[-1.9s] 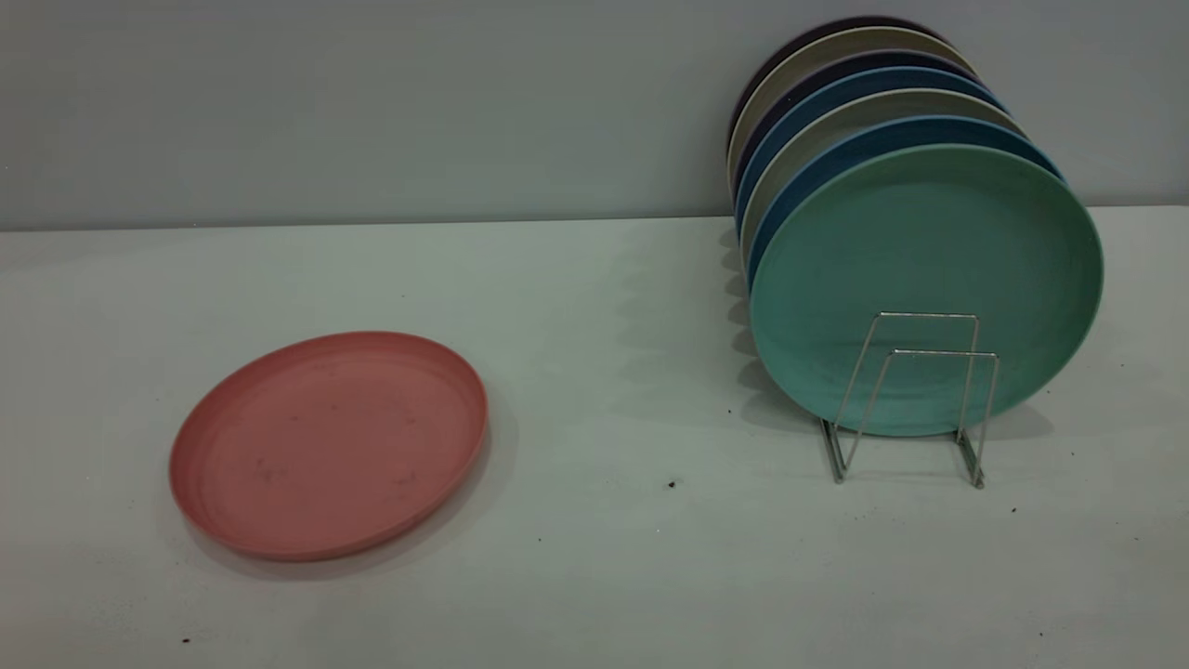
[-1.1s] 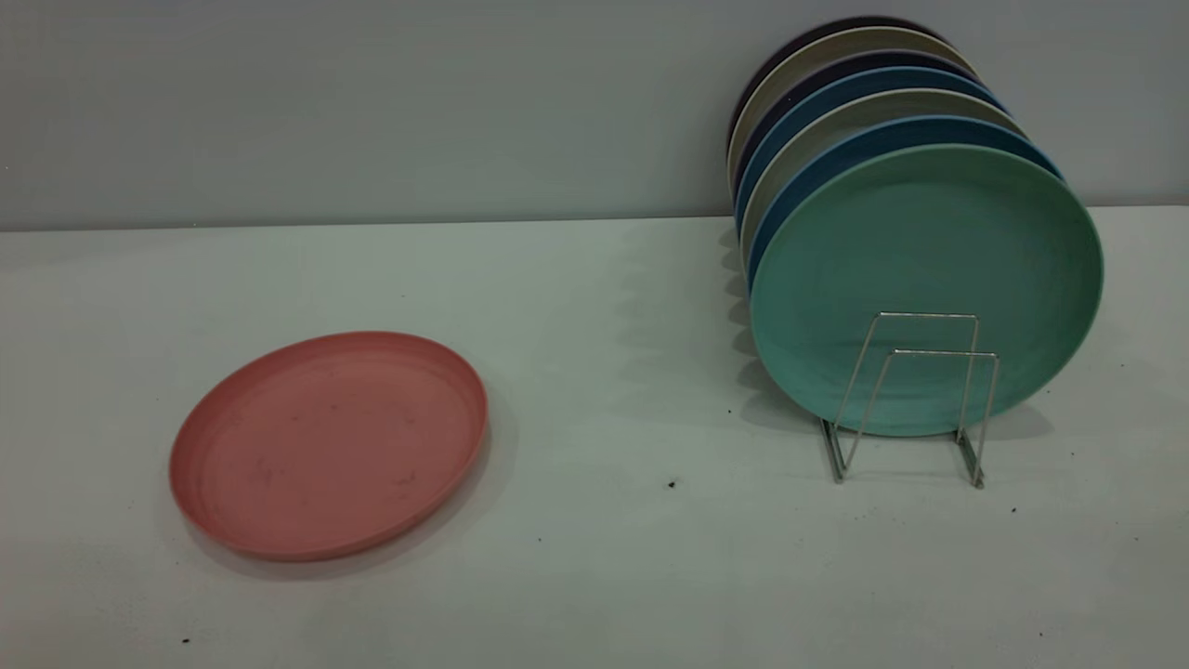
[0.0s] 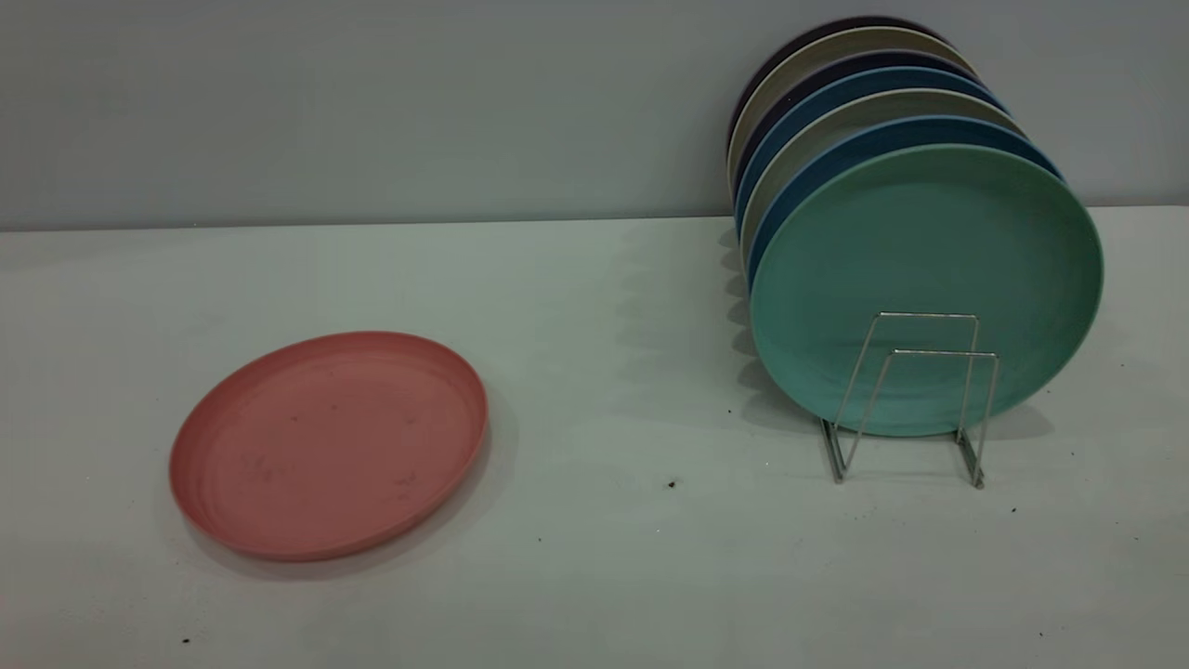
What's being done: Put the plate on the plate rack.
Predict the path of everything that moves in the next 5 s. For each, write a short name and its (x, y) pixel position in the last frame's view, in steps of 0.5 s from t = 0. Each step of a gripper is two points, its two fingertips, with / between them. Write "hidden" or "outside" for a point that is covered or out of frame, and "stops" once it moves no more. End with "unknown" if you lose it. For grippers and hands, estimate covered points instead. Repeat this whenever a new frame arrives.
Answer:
pink plate: (329, 446) (329, 446) (329, 446) (329, 446) (329, 446) (329, 446) (329, 446) (336, 456) (354, 439) (375, 394) (418, 355)
robot's left gripper: outside outside outside outside (127, 399)/(189, 376) (136, 467)/(190, 433) (160, 513)/(209, 478) (195, 494)/(204, 487) (194, 503)/(196, 502) (214, 390)/(215, 389) (302, 339)/(303, 339)
robot's right gripper: outside outside outside outside outside outside outside outside outside (1122, 253)/(1164, 264) (1051, 225)/(1089, 241)

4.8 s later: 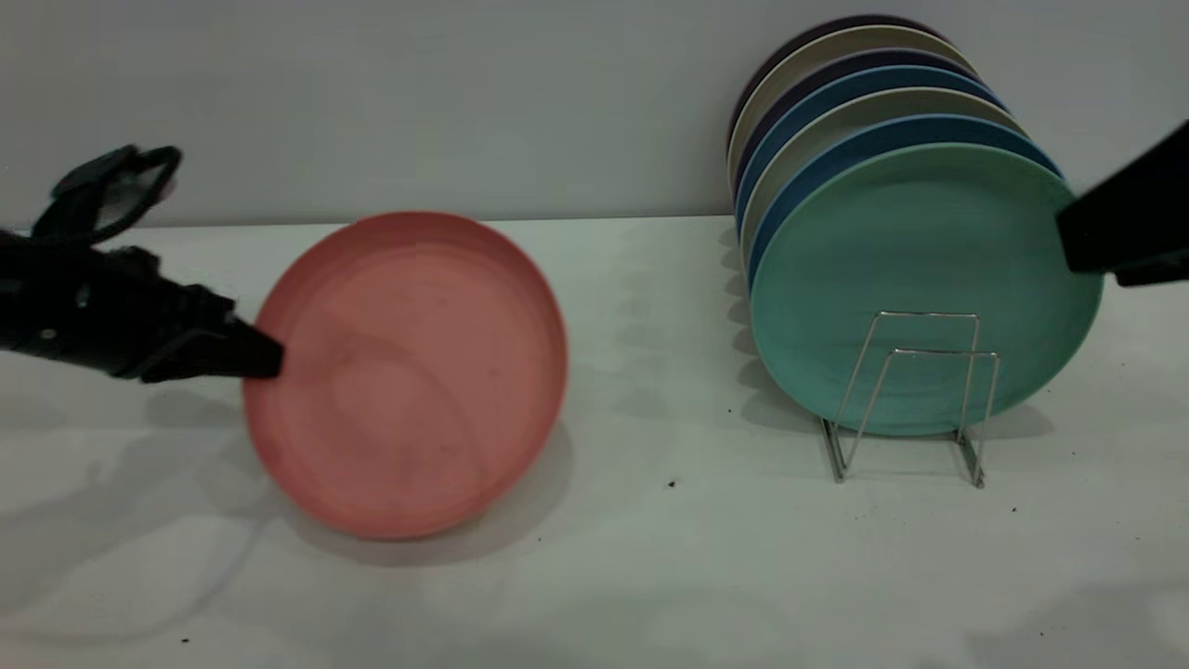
pink plate: (405, 375) (444, 313) (502, 279) (623, 303) (745, 328) (866, 352) (871, 357) (889, 378) (962, 422) (1049, 390) (1083, 301)
robot's left gripper: (273, 355)/(274, 355) (311, 296)/(312, 296) (369, 266)/(370, 266) (513, 316)/(514, 316) (602, 285)/(603, 286) (680, 298)/(681, 298) (685, 294)/(688, 294) (637, 274)/(661, 269) (394, 284)/(422, 261) (304, 322)/(330, 302) (303, 323)/(329, 303)
robot's right gripper: (1074, 239)/(1113, 254) (1016, 214)/(1052, 230) (935, 205)/(964, 221) (898, 243)/(926, 257) (898, 243)/(926, 256) (900, 245)/(925, 256) (916, 259)/(929, 264) (924, 267)/(933, 269) (994, 323)/(1004, 319) (1098, 313)/(1102, 299) (1090, 197)/(1089, 179)

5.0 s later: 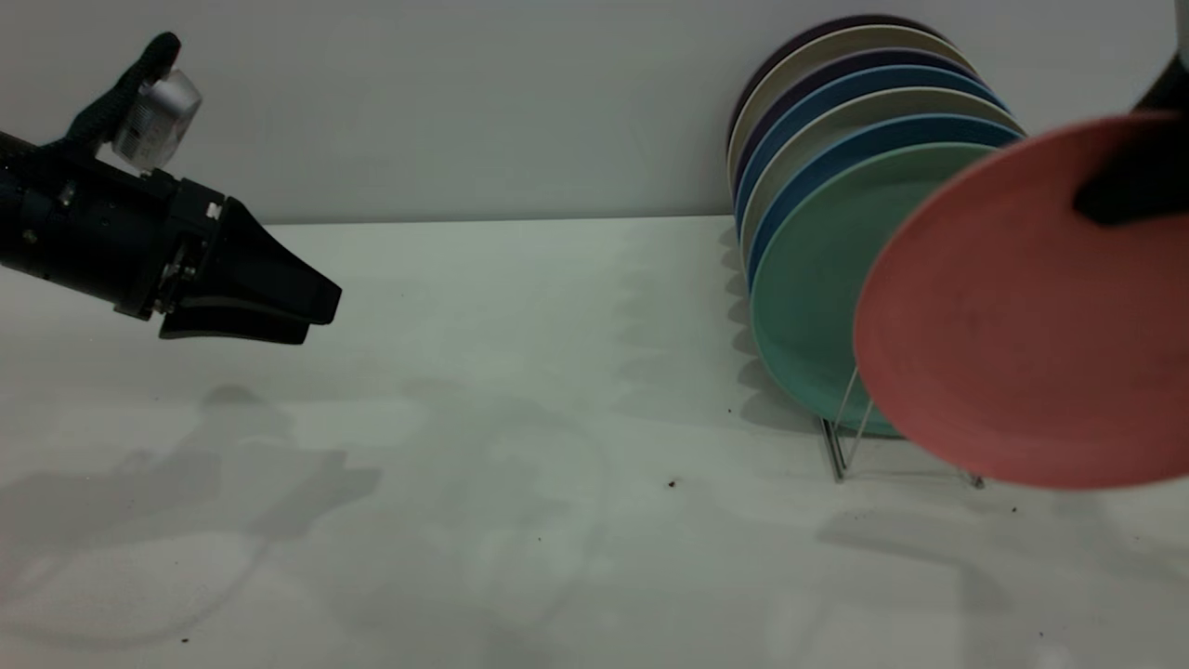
pink plate: (1083, 301) (1064, 183) (996, 193) (968, 224) (949, 261) (944, 317) stops
robot's left gripper: (303, 323)/(329, 303) (303, 323)/(329, 303) (303, 323)/(329, 303) (303, 325)/(328, 305) (303, 325)/(328, 305) (303, 325)/(328, 305) (299, 324)/(326, 305) (227, 321)/(269, 304) outside/(54, 354) outside outside
robot's right gripper: (1090, 197)/(1089, 179) (1069, 83)/(1067, 65) (983, 106)/(980, 89) (944, 155)/(943, 139) (929, 158)/(929, 140) (923, 176)/(921, 139) (918, 125)/(925, 92) (1003, 118)/(1034, 125) outside outside outside

